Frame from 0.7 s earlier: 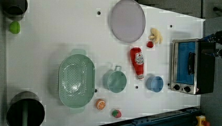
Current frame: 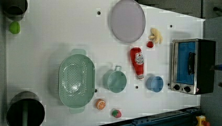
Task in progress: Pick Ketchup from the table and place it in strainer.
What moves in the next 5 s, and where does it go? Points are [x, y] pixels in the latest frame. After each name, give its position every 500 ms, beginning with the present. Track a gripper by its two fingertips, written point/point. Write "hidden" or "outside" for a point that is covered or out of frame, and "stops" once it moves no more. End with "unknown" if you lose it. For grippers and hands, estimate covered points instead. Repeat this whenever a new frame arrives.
red ketchup bottle: [138, 62] [138, 62] [138, 62] [138, 62] [138, 62] [138, 62] [142, 67] [161, 63] [180, 57] [149, 64] [119, 71]
black robot gripper: [210, 69]/[219, 67] [180, 66]/[190, 65] [155, 63]/[167, 62] [146, 60]/[161, 59] [135, 64]/[149, 63] [131, 67]/[143, 65] [137, 71]/[147, 69] [152, 66]/[165, 66] [168, 60]/[182, 61] [138, 67]/[152, 68] [108, 74]/[122, 74]

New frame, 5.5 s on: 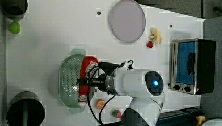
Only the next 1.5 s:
red ketchup bottle: [87, 79] [83, 80] [79, 80] [76, 80]
black robot gripper: [77, 81]/[91, 81] [107, 70]/[122, 74] [137, 58]/[152, 67] [154, 52]/[169, 63]

